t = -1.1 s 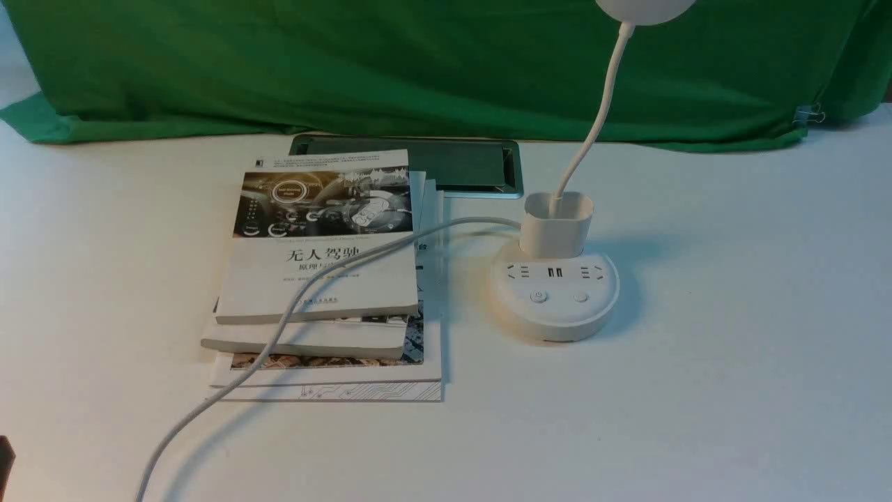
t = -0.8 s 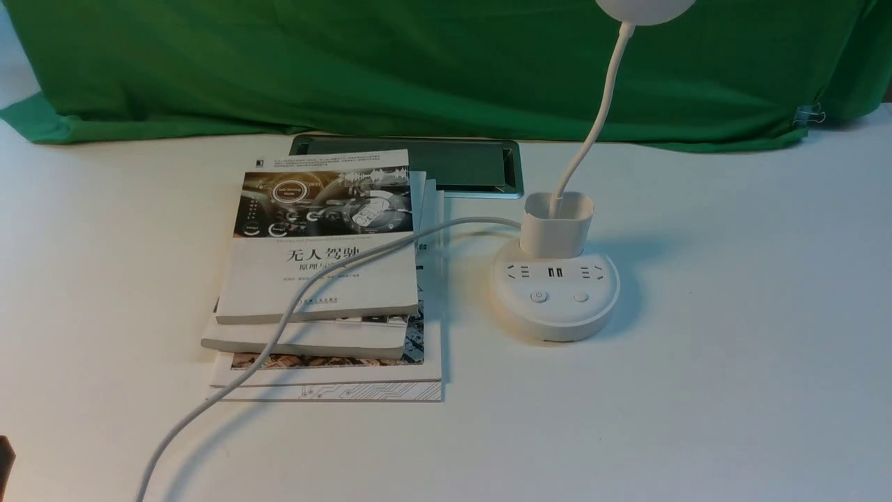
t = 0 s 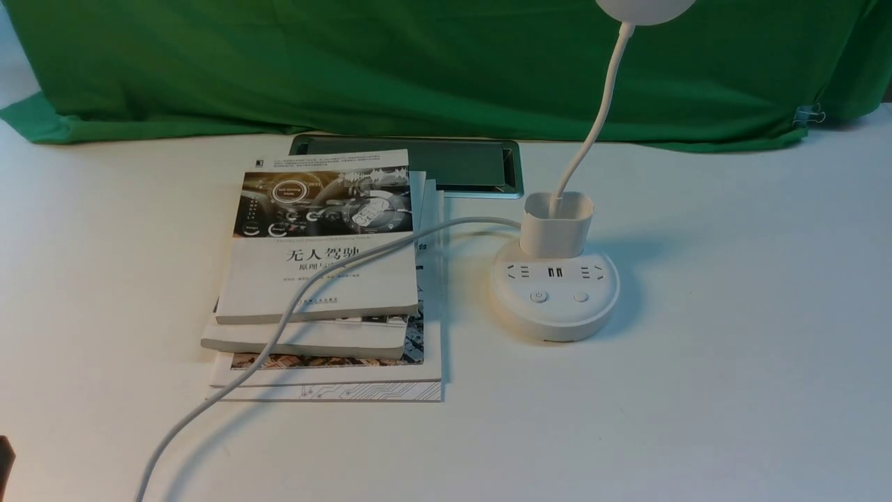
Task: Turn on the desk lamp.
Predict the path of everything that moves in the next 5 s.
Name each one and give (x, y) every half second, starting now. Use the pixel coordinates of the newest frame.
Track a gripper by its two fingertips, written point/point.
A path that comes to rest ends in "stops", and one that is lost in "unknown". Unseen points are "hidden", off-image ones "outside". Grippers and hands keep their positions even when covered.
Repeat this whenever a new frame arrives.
robot's right gripper: outside outside outside outside outside (723, 213)/(726, 210) (613, 249)/(615, 247) (598, 278)/(600, 276) (586, 288)/(588, 286) stops

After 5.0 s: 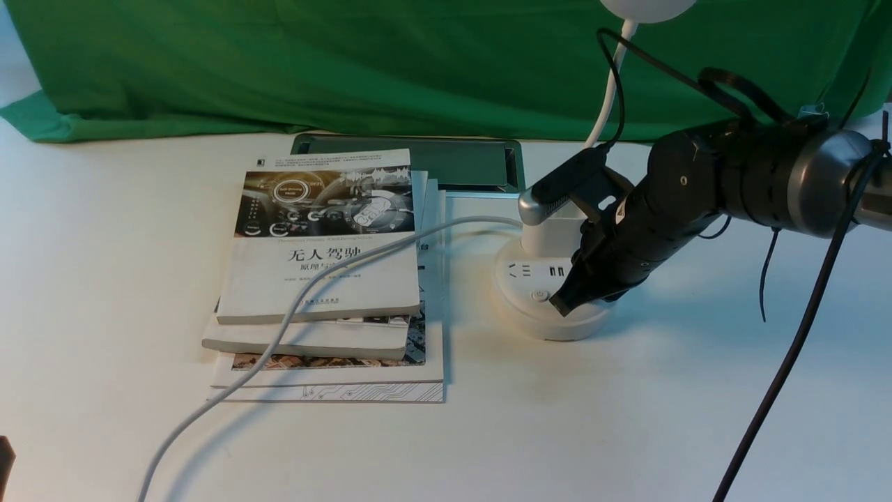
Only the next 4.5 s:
robot's right gripper: (581, 292)/(583, 291) (583, 291)/(585, 289) (697, 200)/(702, 197) outside outside outside outside stops

